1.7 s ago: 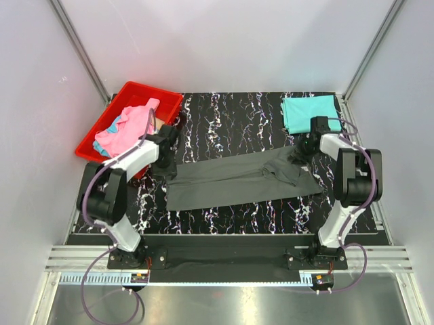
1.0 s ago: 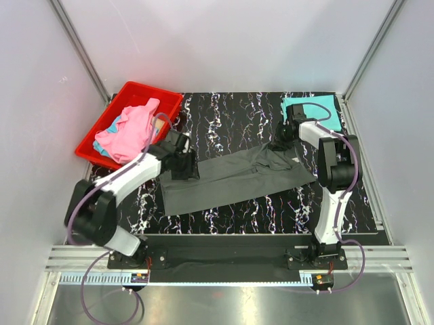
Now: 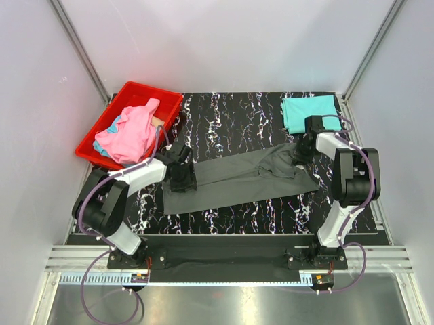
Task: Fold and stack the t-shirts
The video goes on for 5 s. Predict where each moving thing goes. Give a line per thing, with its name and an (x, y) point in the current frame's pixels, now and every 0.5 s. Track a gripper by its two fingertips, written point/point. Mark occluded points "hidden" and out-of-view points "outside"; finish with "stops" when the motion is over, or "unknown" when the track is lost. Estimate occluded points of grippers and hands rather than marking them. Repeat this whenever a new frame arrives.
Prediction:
dark grey t-shirt: (241, 180) (234, 177) (228, 174) (222, 171) (221, 168) (220, 167) (221, 167) (223, 167) (225, 159) stops
robot's left gripper: (184, 191)/(195, 188) (177, 196)/(189, 193) (162, 179)/(175, 175) (171, 177)/(184, 174) (193, 194)/(205, 194) (202, 206)/(214, 206) (203, 208)/(215, 208) (201, 214)/(213, 212) (208, 181)/(221, 179) (177, 189)/(191, 186) (176, 196)/(189, 194)
robot's right gripper: (293, 163)/(295, 164) (295, 164)/(295, 164) (285, 149)/(285, 149) (262, 131)/(262, 131) (254, 109)/(260, 112) (272, 124)/(280, 129) (276, 133)/(283, 138) (279, 131)/(279, 131) (264, 108)/(269, 110) (262, 124)/(274, 129) (234, 191)/(246, 194)

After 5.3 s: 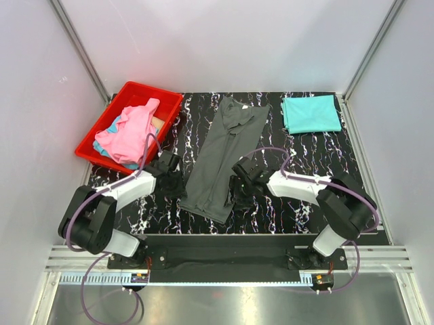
dark grey t-shirt: (225, 159) (230, 163) (234, 166) stops
robot's left gripper: (181, 196)/(186, 195) (177, 198)/(189, 195) (189, 204)/(200, 202) (200, 210)/(206, 209) (199, 206)/(209, 206) (215, 214)/(224, 215) (222, 213)/(222, 213) (219, 208)/(219, 208) stops
robot's right gripper: (225, 206)/(235, 208) (230, 209)/(230, 209) (257, 215)/(261, 216) (243, 208)/(244, 208) (230, 213)/(231, 213) (233, 216)/(233, 216) (232, 215)/(232, 215) (228, 215)/(231, 216) (227, 212)/(233, 214) (223, 209)/(229, 210) (221, 209)/(224, 210)

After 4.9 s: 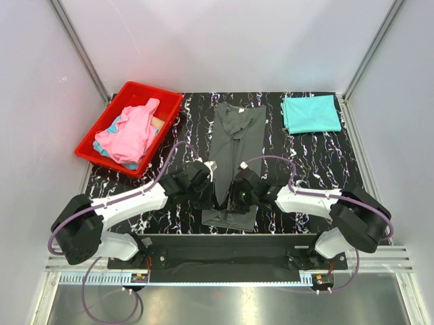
robot's left gripper: (219, 209)/(219, 209) (219, 210)/(221, 210) (207, 208)/(214, 208) (203, 215)/(209, 215) (202, 216)/(208, 215) (201, 212)/(208, 211) (198, 214)/(205, 214) (212, 212)/(215, 212) (201, 220)/(209, 220) (197, 219)/(207, 218) (201, 219)/(206, 219)
robot's right gripper: (220, 209)/(226, 211) (226, 209)/(226, 209) (226, 210)/(235, 213) (220, 207)/(229, 209) (234, 217)/(234, 217) (221, 207)/(225, 208) (227, 215)/(227, 215) (224, 219)/(224, 219) (226, 221)/(228, 221) (239, 221)/(250, 225) (254, 225)/(265, 230)

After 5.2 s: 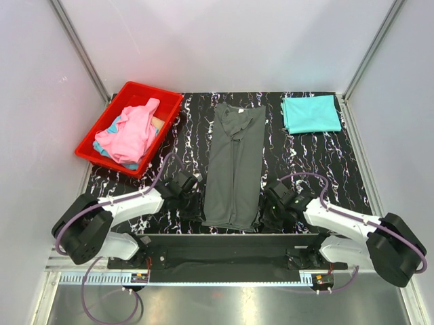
dark grey t-shirt: (235, 167) (235, 167) (235, 167) (235, 168) (235, 171) (235, 174) (234, 163) (233, 151) (233, 149) stops
robot's left gripper: (202, 220)/(205, 219) (203, 220)/(204, 220) (199, 220)/(207, 219) (205, 222)/(206, 222) (209, 228)/(209, 228) (212, 231)/(212, 231) (210, 199)/(210, 199) (208, 153)/(208, 153) (210, 143)/(210, 143) (201, 141)/(208, 138) (194, 168)/(203, 165)
robot's right gripper: (252, 226)/(262, 231) (250, 225)/(261, 230) (249, 223)/(259, 229) (253, 227)/(254, 228) (257, 230)/(257, 230) (260, 230)/(260, 230) (255, 199)/(255, 199) (251, 159)/(251, 159) (256, 148)/(256, 148) (253, 141)/(260, 144) (258, 164)/(266, 167)

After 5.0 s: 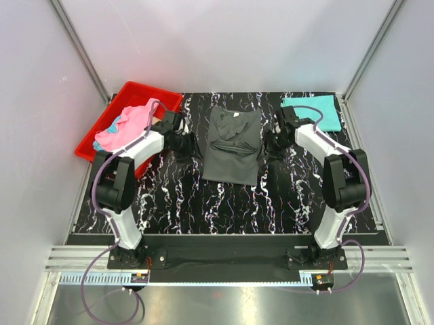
dark grey t-shirt: (233, 147) (233, 147) (233, 147) (233, 147) (233, 153) (232, 162) (232, 168) stops
robot's left gripper: (194, 162)/(203, 159) (202, 170)/(209, 168) (204, 171)/(210, 170) (206, 171)/(206, 171) (204, 183)/(204, 183) (204, 197)/(204, 197) (201, 207)/(203, 207) (208, 185)/(210, 184) (213, 170)/(216, 170) (209, 167)/(213, 166) (208, 154)/(212, 152)
robot's right gripper: (258, 160)/(266, 163) (255, 177)/(263, 180) (253, 178)/(259, 180) (255, 180)/(255, 180) (259, 187)/(259, 187) (262, 198)/(262, 198) (260, 208)/(262, 209) (261, 188)/(261, 188) (254, 176)/(254, 176) (255, 168)/(256, 168) (241, 140)/(250, 143)

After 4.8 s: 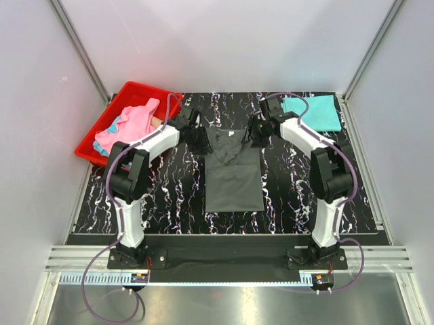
robot's left gripper: (207, 154)/(212, 152) (203, 150)/(206, 148) (208, 133)/(208, 133) (210, 137)/(211, 137) (209, 137)/(209, 137) (209, 137)/(211, 137) (208, 125)/(213, 122) (201, 153)/(206, 150) (195, 159)/(201, 155) (194, 180)/(203, 177) (199, 204)/(208, 201)
robot's right gripper: (243, 143)/(251, 146) (243, 139)/(251, 142) (240, 139)/(247, 141) (243, 140)/(243, 140) (249, 140)/(249, 140) (251, 141)/(251, 141) (249, 136)/(251, 137) (231, 152)/(231, 152) (236, 163)/(236, 163) (240, 154)/(246, 156) (257, 196)/(268, 200)

